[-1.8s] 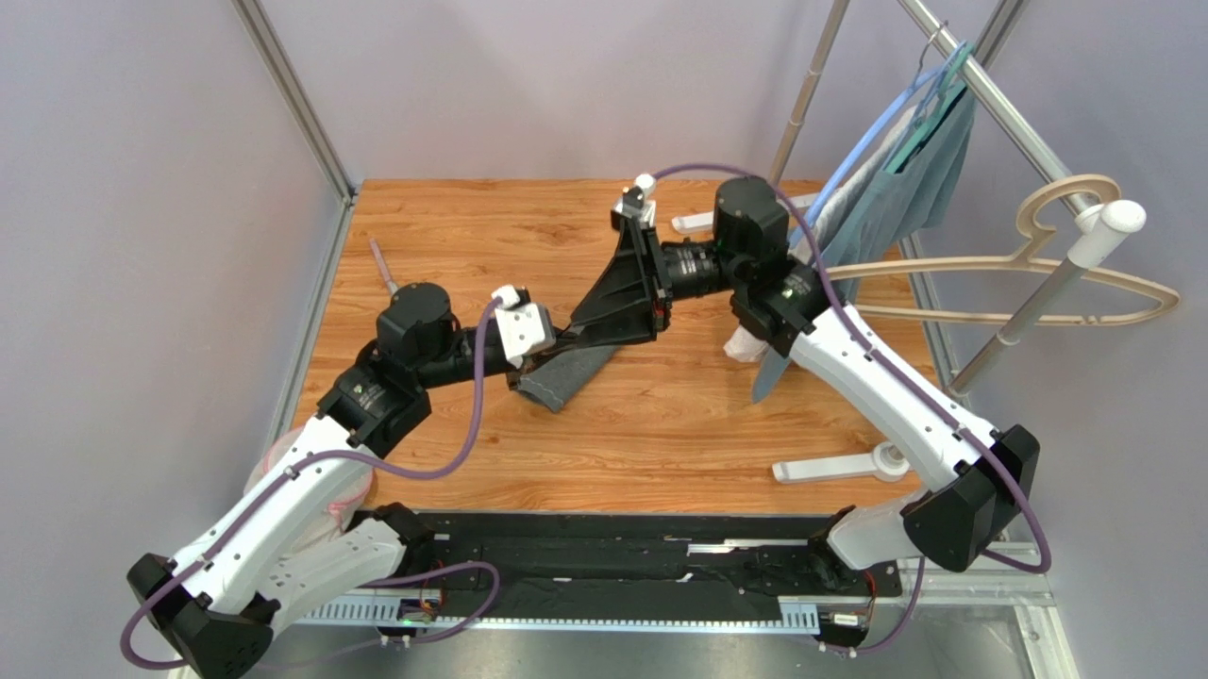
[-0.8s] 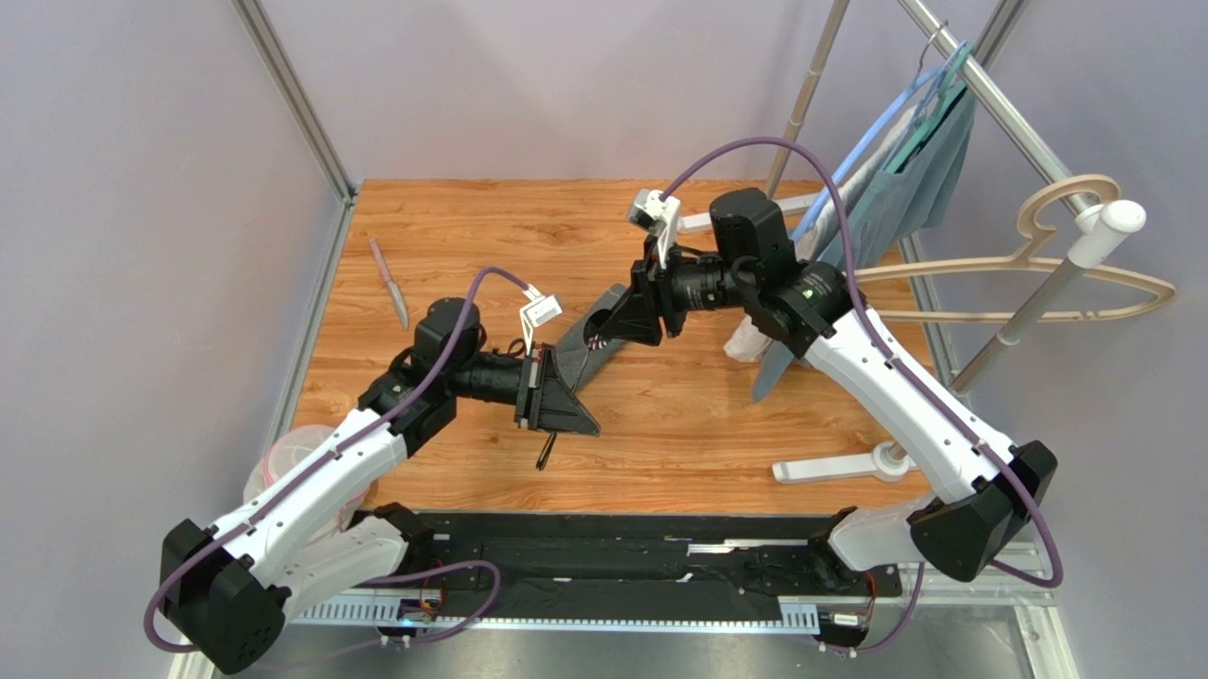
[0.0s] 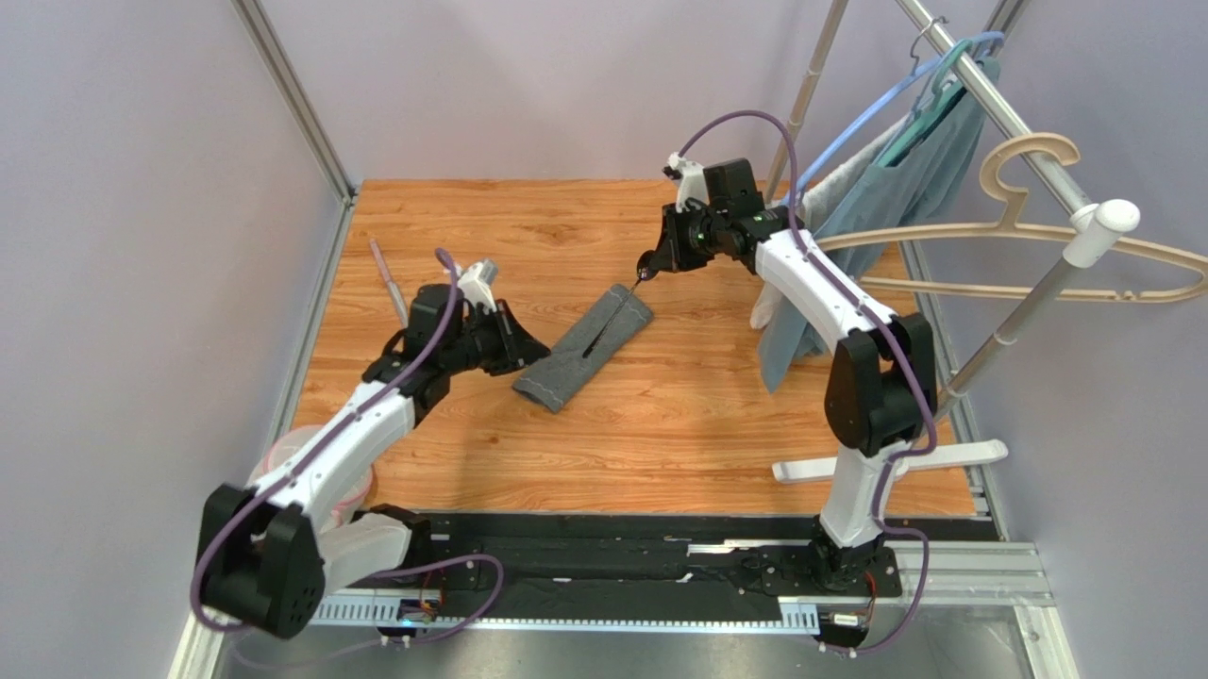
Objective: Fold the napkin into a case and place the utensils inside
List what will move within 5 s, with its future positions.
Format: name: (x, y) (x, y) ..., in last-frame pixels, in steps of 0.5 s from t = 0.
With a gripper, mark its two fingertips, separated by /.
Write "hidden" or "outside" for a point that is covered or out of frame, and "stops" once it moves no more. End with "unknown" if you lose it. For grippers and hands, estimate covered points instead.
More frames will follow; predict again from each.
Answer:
black spoon: (619, 304) (618, 294) (604, 306) (589, 330) (581, 330) (579, 328) (589, 333) (600, 331) stops
beige hanger: (1010, 249) (1010, 246) (1005, 245) (975, 231) stops
robot's left gripper: (549, 352)/(549, 352) (552, 372)/(552, 372) (549, 377)/(549, 377) (549, 381)/(549, 381) (541, 375)/(541, 375) (530, 399)/(530, 399) (531, 399)/(531, 399) (534, 400)/(534, 400) (540, 397)/(540, 397) (543, 387)/(543, 387) (544, 411)/(544, 411)
robot's right gripper: (655, 265)/(655, 265) (656, 252)/(656, 252) (639, 266)/(640, 266) (620, 297)/(620, 297) (616, 296)/(616, 296) (615, 294)/(615, 294) (629, 302)/(629, 302) (642, 298)/(643, 298) (636, 308)/(636, 308) (638, 304)/(639, 304) (643, 298)/(644, 298)

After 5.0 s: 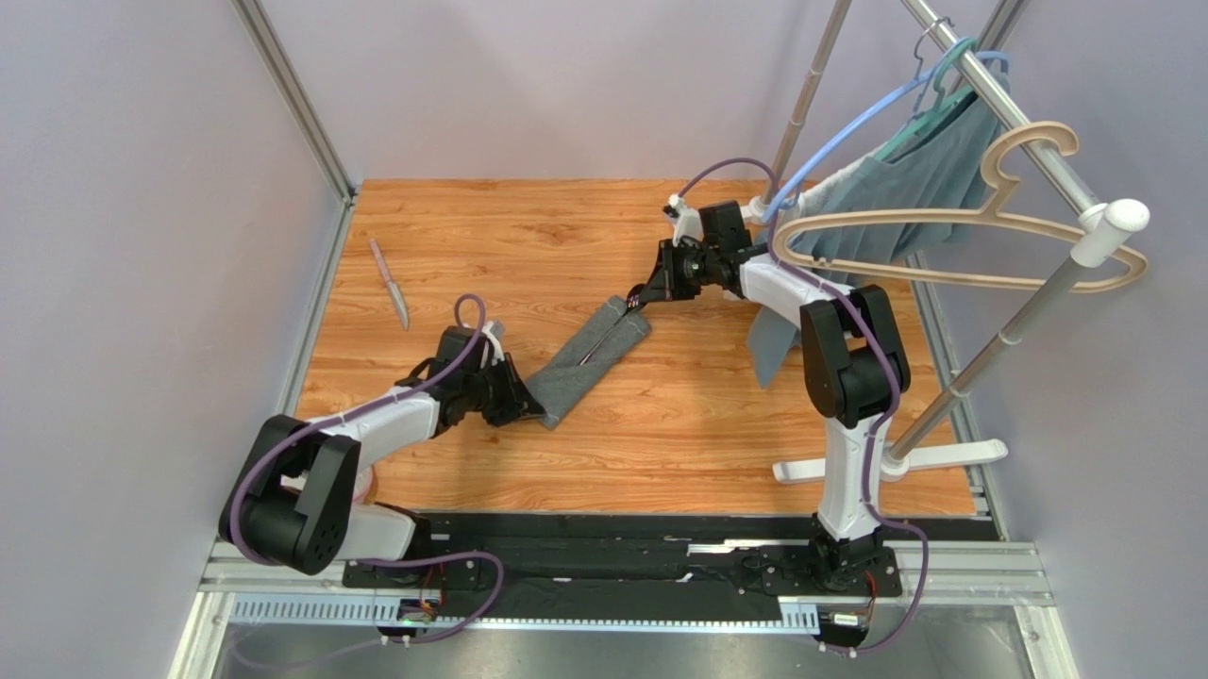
grey folded napkin: (587, 360) (589, 364) (589, 366) (572, 359) (565, 357) stops
black spoon: (602, 334) (593, 344) (578, 358) (568, 362) (563, 355) stops
pink-handled knife: (389, 283) (389, 283) (389, 283) (389, 283) (389, 283) (389, 283) (389, 283) (389, 283) (389, 283) (402, 282) (471, 290)
robot's left gripper: (544, 412)/(544, 412) (545, 413)/(545, 413) (546, 414)/(546, 414) (545, 415)/(545, 415) (543, 412)/(543, 412) (540, 413)/(540, 413) (482, 353)/(514, 335) (400, 288)/(428, 268) (370, 274)/(395, 261) (395, 275)/(395, 275) (460, 261)/(460, 261)
robot's right gripper: (643, 298)/(644, 298) (632, 310)/(633, 310) (617, 321)/(618, 321) (609, 331)/(610, 331) (595, 319)/(598, 319) (590, 311)/(595, 310) (618, 295)/(650, 295) (601, 377)/(636, 369) (611, 382)/(645, 373) (612, 378)/(645, 369) (591, 377)/(624, 364)

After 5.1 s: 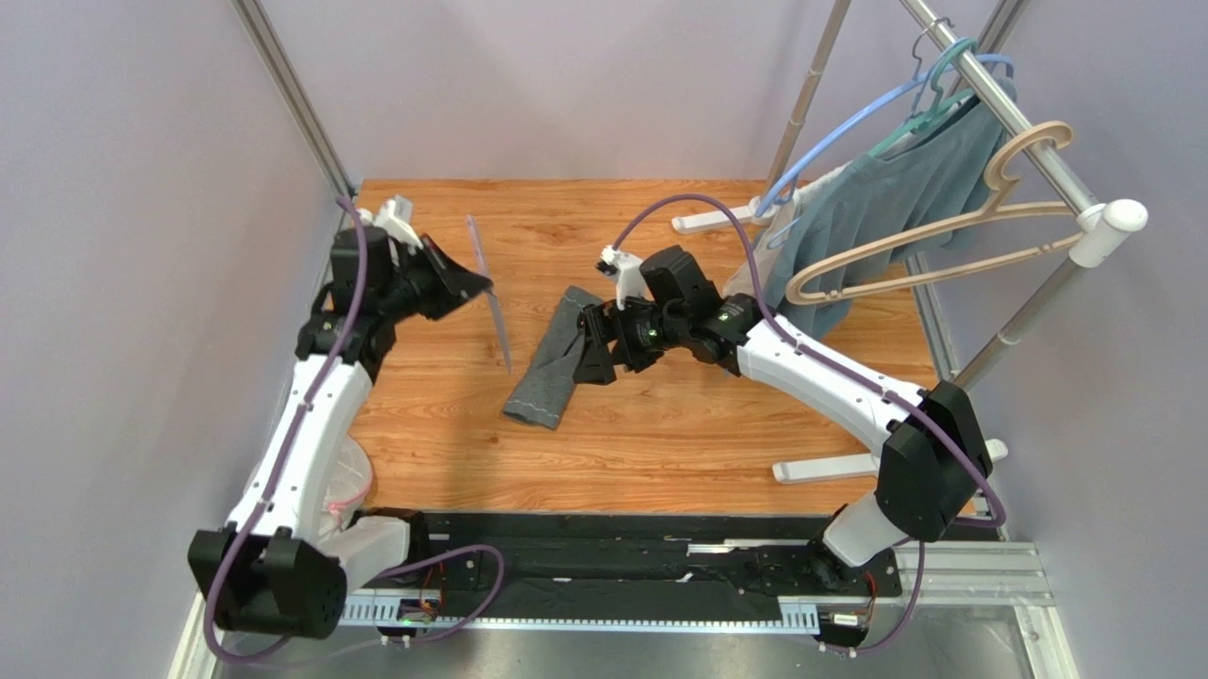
pink-handled knife: (491, 294) (523, 320) (556, 337) (583, 359) (591, 382) (573, 422) (588, 388) (582, 383) (577, 381) (563, 357) (579, 298)
robot's left gripper: (487, 283)/(487, 283) (527, 329)/(527, 329) (519, 336)/(533, 336) (534, 337)/(567, 394) (577, 339)/(583, 356) (581, 409)/(581, 409) (608, 425)/(608, 425) (600, 405)/(600, 405) (598, 404)/(598, 404) (543, 370)/(572, 373) (513, 360)/(513, 360)
robot's right gripper: (575, 379)/(607, 362) (514, 390)/(540, 371) (553, 390)/(554, 390) (588, 406)/(588, 406) (584, 438)/(584, 438) (613, 341)/(630, 343) (613, 305)/(640, 287) (572, 307)/(607, 300) (568, 327)/(590, 321) (551, 308)/(557, 307) (592, 242)/(598, 242)

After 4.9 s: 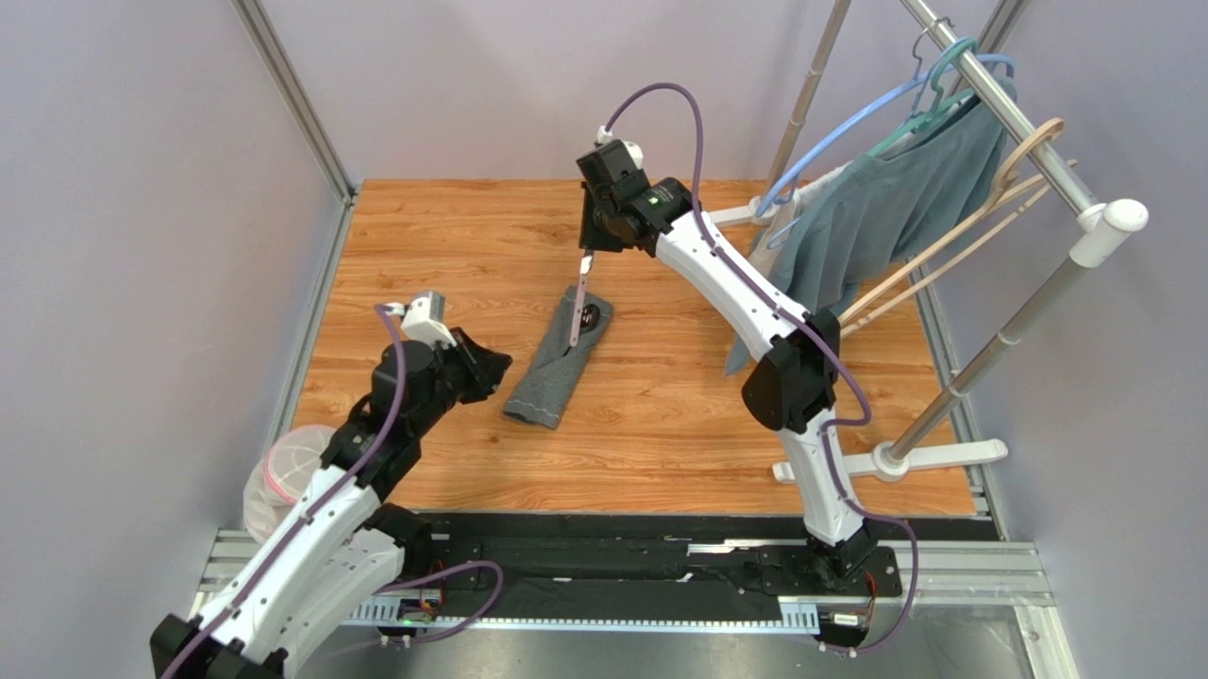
pink-handled knife: (579, 298) (574, 296) (566, 300) (559, 315) (560, 325) (559, 334) (559, 342) (561, 346) stops
robot's left gripper: (509, 357)/(509, 357) (527, 378)/(527, 378) (529, 388)/(529, 388) (523, 404)/(523, 404) (522, 408)/(522, 408) (522, 409)/(522, 409) (522, 409)/(522, 409) (522, 410)/(522, 410) (511, 418)/(511, 418) (518, 434)/(518, 434) (519, 431)/(519, 431)
robot's right gripper: (586, 243)/(593, 244) (589, 247)/(595, 248) (577, 257)/(583, 258) (573, 265)/(579, 266) (571, 283)/(577, 285) (570, 303)/(575, 305) (569, 324)/(574, 326) (567, 334)/(572, 336) (565, 335)/(571, 337) (564, 337)/(569, 339) (556, 342)/(568, 346)

